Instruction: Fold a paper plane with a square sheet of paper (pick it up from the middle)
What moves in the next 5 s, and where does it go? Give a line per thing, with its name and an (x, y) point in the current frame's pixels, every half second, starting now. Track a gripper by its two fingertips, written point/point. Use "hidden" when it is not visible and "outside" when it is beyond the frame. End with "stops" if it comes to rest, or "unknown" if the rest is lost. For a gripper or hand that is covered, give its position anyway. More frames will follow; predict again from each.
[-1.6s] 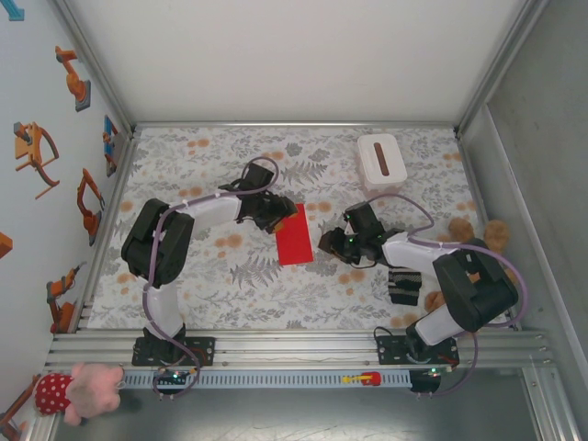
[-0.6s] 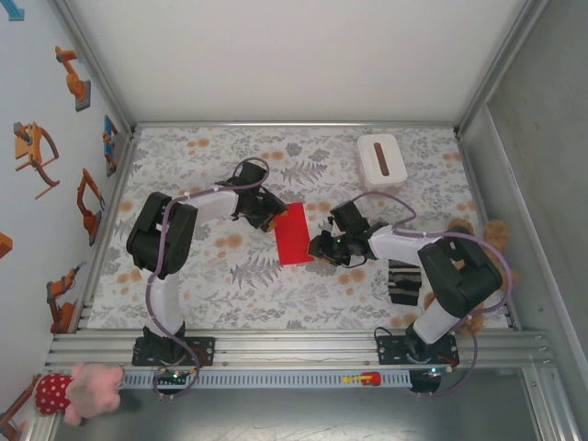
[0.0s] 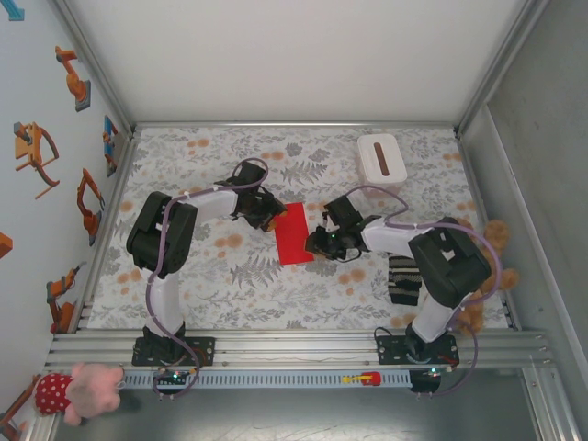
red folded paper: (293, 234) (293, 234) (293, 234) (293, 234) (293, 233) (293, 233) (293, 233) (293, 233) (293, 233) (298, 237) (303, 243)
robot's left gripper: (276, 224)/(285, 216) (276, 225)/(284, 216) (277, 225)/(285, 216) (277, 225)/(285, 216) (277, 225)/(285, 217) (277, 225)/(284, 217) (277, 225)/(284, 217) (277, 225)/(284, 217) (277, 225)/(285, 217) (286, 214)/(295, 208) (292, 227)/(299, 223)
robot's right gripper: (306, 249)/(314, 253) (303, 246)/(310, 249) (299, 244)/(306, 247) (300, 238)/(309, 242) (301, 245)/(308, 249) (303, 249)/(308, 254) (304, 249)/(310, 254) (306, 249)/(311, 253) (310, 251)/(310, 252) (316, 256)/(316, 256) (321, 263)/(321, 263)

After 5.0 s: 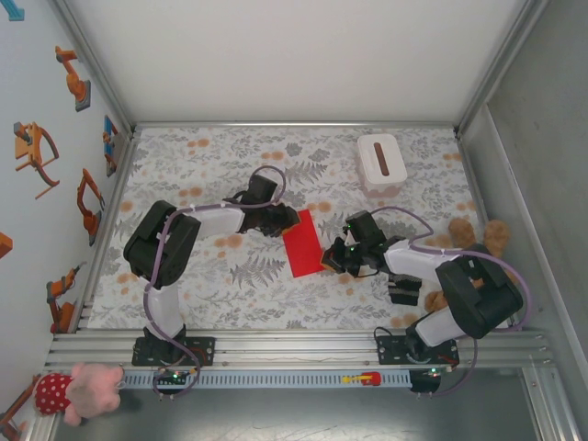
robot's right gripper: (321, 263)/(321, 263) (313, 254)/(313, 254) (303, 250)/(304, 250) (302, 246)/(302, 246) (298, 243)/(299, 243) stops

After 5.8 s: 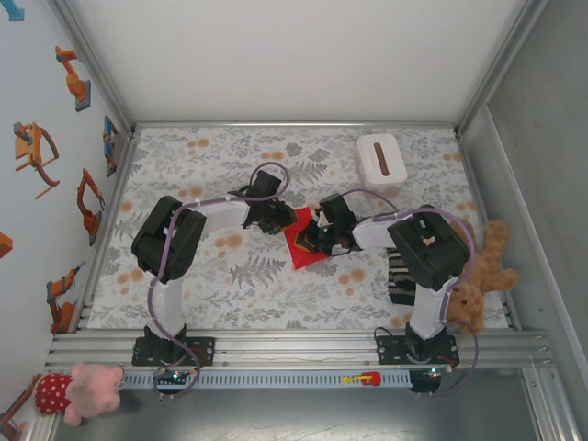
robot's left gripper: (289, 226)/(296, 222) (277, 209)/(285, 204) (263, 216)/(272, 210) (282, 228)/(286, 226) (293, 236)/(293, 236) (293, 237)/(294, 237) (291, 240)/(291, 240) (291, 240)/(291, 240) (291, 241)/(291, 240) (290, 240)/(291, 240) (291, 235)/(291, 235)

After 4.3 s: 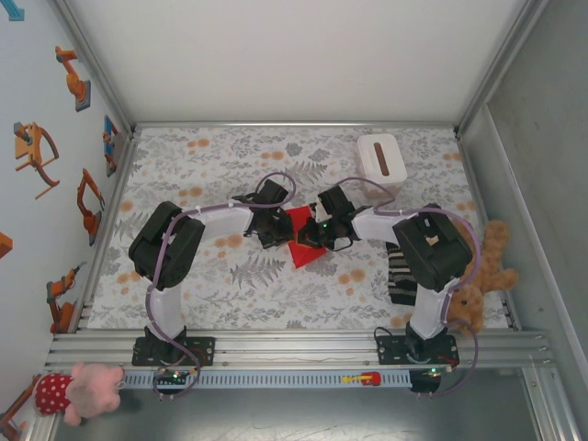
robot's left gripper: (291, 241)/(291, 240) (290, 240)/(291, 240) (286, 222)/(288, 221) (293, 241)/(294, 241) (296, 250)/(297, 250) (293, 253)/(294, 252) (293, 254)/(293, 254) (283, 262)/(283, 262) (294, 248)/(295, 248) stops
robot's right gripper: (297, 242)/(297, 242) (300, 247)/(300, 247) (299, 241)/(299, 241) (297, 238)/(297, 238) (296, 238)/(296, 238) (296, 238)/(296, 238) (296, 238)/(296, 238) (296, 238)/(296, 238) (296, 238)/(296, 238) (296, 237)/(296, 237) (303, 231)/(303, 231)

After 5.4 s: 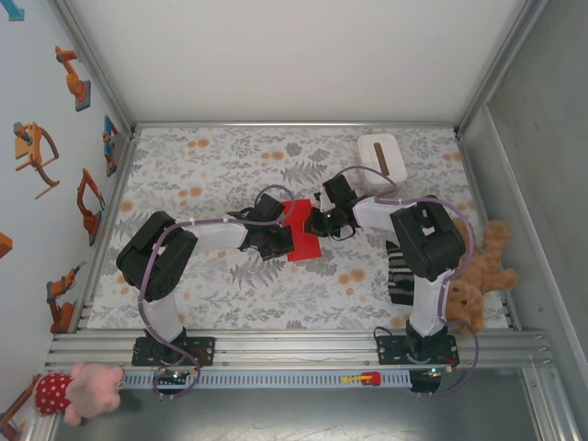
robot's left gripper: (292, 251)/(292, 251) (291, 251)/(292, 251) (291, 251)/(292, 251) (291, 252)/(291, 252) (305, 234)/(305, 234) (303, 238)/(303, 238) (301, 242)/(301, 242) (290, 257)/(291, 257) (287, 253)/(290, 253) (291, 234)/(296, 232) (289, 230)/(294, 228)
robot's right gripper: (305, 231)/(305, 231) (313, 218)/(313, 218) (307, 225)/(307, 226) (305, 229)/(305, 229) (304, 229)/(304, 229) (304, 229)/(304, 229) (304, 229)/(304, 229) (305, 229)/(305, 229) (304, 228)/(304, 228) (309, 217)/(314, 219) (311, 228)/(320, 234)

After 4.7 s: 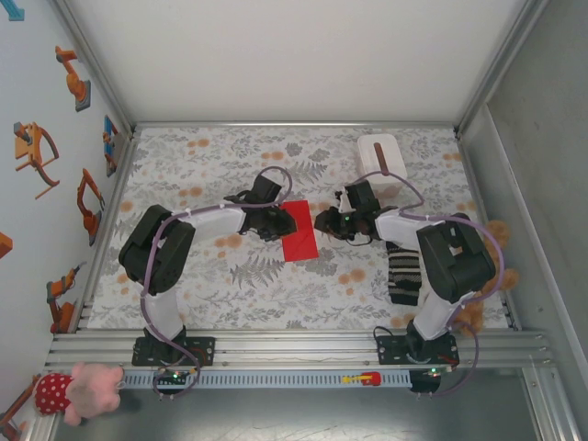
red folded paper: (298, 231) (298, 231) (298, 230) (298, 230) (298, 230) (297, 229) (297, 214) (298, 189) (296, 182) stops
robot's left gripper: (290, 232)/(295, 231) (286, 235)/(291, 233) (286, 234)/(291, 232) (286, 234)/(292, 232) (286, 234)/(292, 232) (286, 234)/(291, 231) (270, 226)/(279, 219) (268, 206)/(283, 195) (285, 205)/(297, 196) (290, 195)/(295, 192) (292, 194)/(294, 194)
robot's right gripper: (315, 225)/(321, 229) (307, 228)/(316, 235) (303, 233)/(309, 238) (304, 235)/(307, 237) (301, 232)/(303, 234) (299, 231)/(301, 232) (299, 217)/(299, 218) (301, 187)/(301, 187) (299, 180)/(299, 180) (300, 179)/(300, 179) (306, 176)/(309, 180)

